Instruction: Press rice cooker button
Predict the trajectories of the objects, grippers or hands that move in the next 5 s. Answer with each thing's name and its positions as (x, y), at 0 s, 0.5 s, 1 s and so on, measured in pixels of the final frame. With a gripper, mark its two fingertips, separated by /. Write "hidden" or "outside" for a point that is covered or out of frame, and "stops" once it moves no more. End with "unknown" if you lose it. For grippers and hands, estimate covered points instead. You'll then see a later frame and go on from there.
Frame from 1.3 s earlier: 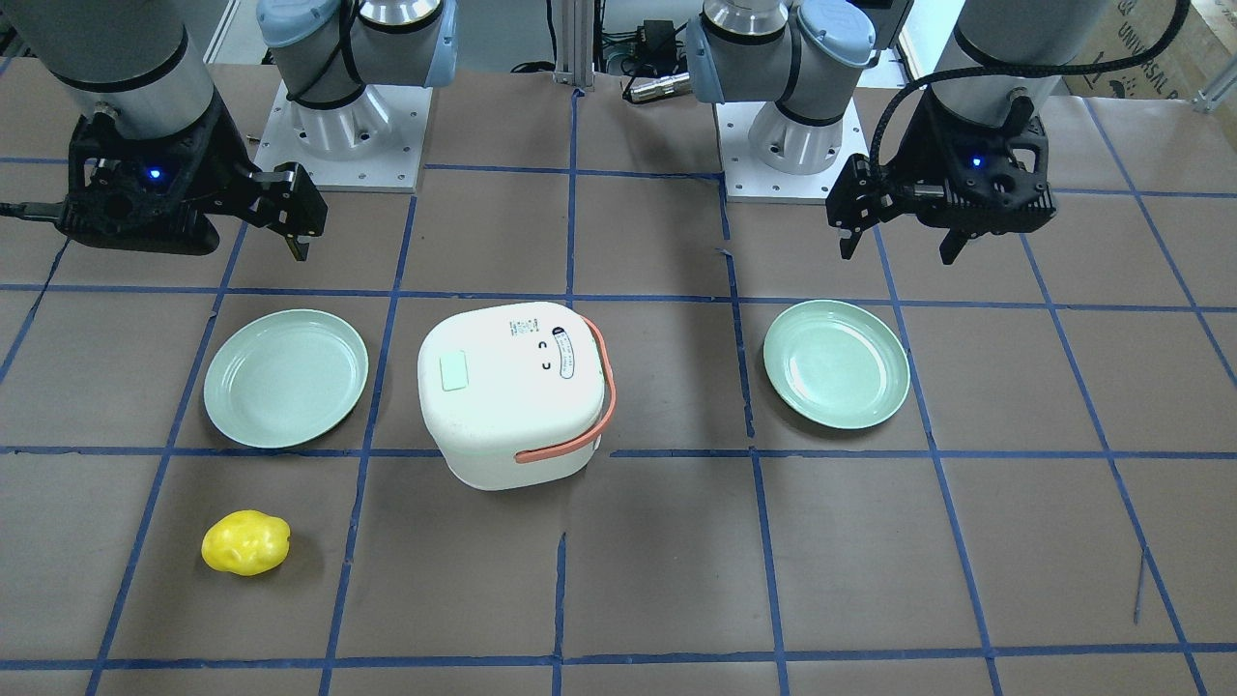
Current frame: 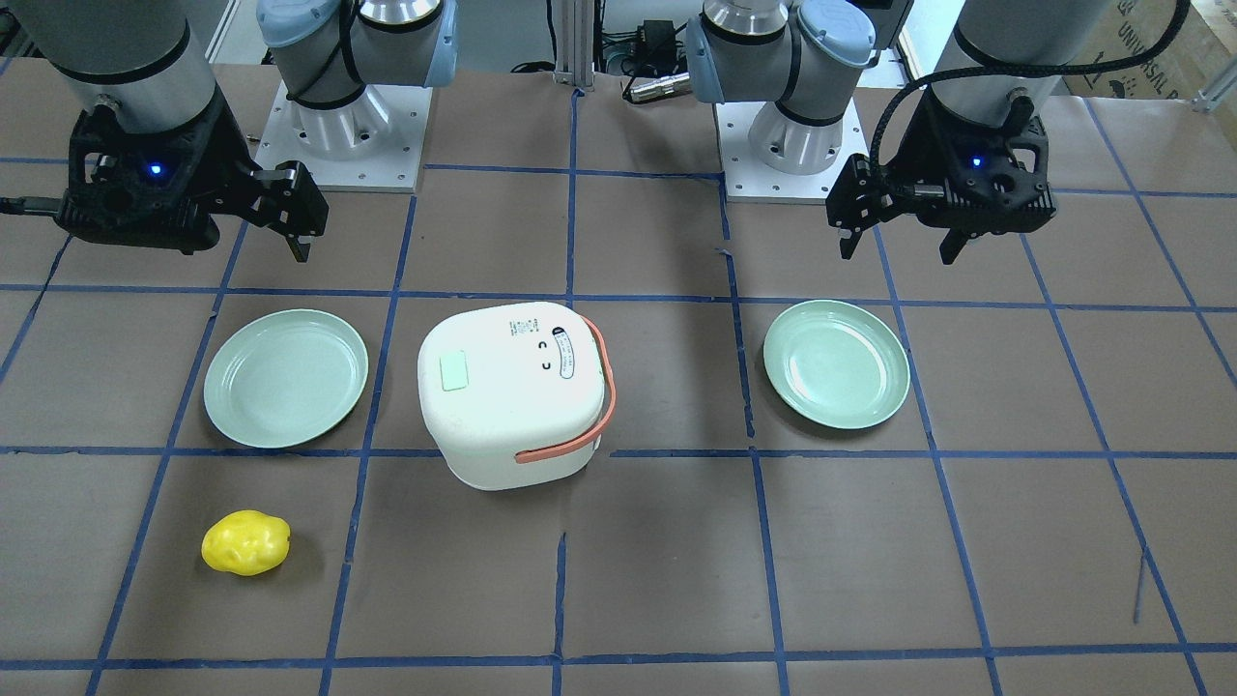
robot's right gripper: (299, 256)/(193, 251) (299, 257)/(193, 252) (306, 259)/(201, 254) (404, 272)/(305, 270) (449, 298)/(416, 299) (448, 337)/(446, 337) (450, 358)/(449, 358) (452, 363)/(450, 363) (452, 366)/(450, 366) (452, 370)/(451, 370) (450, 354)/(442, 355)

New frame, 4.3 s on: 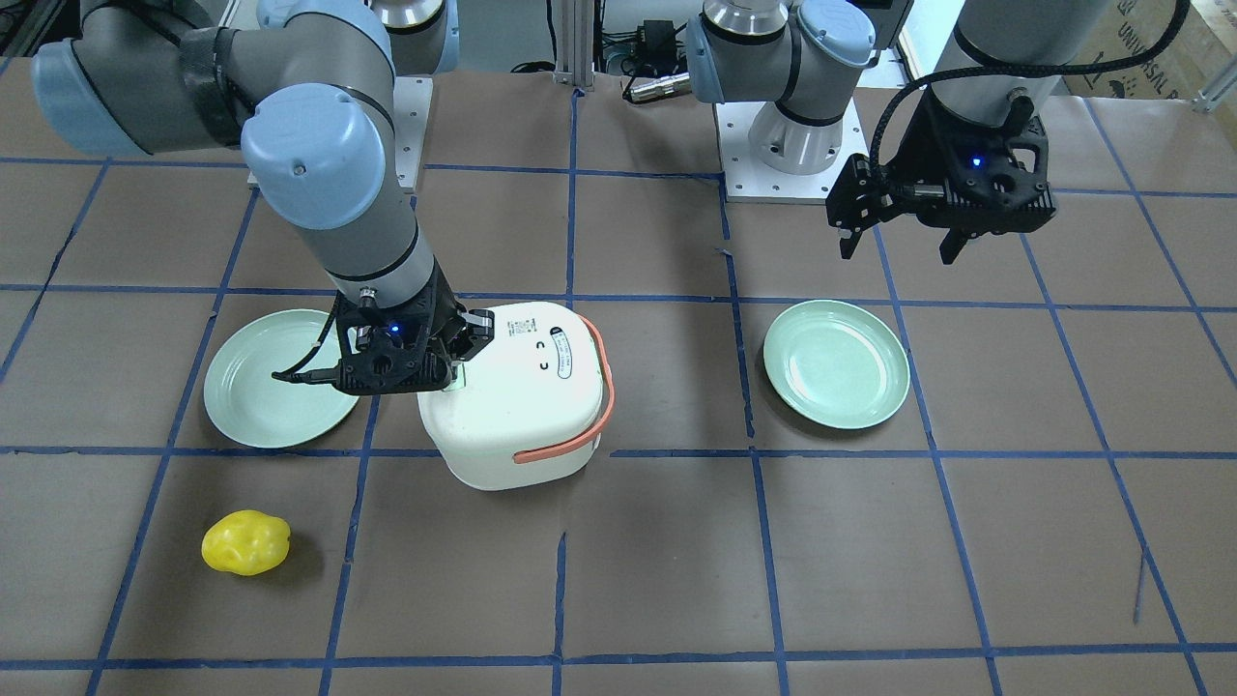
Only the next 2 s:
robot's right gripper: (452, 368)/(450, 368) (451, 366)/(447, 366) (439, 304)/(379, 308) (368, 286)/(259, 289) (335, 293)/(226, 296)

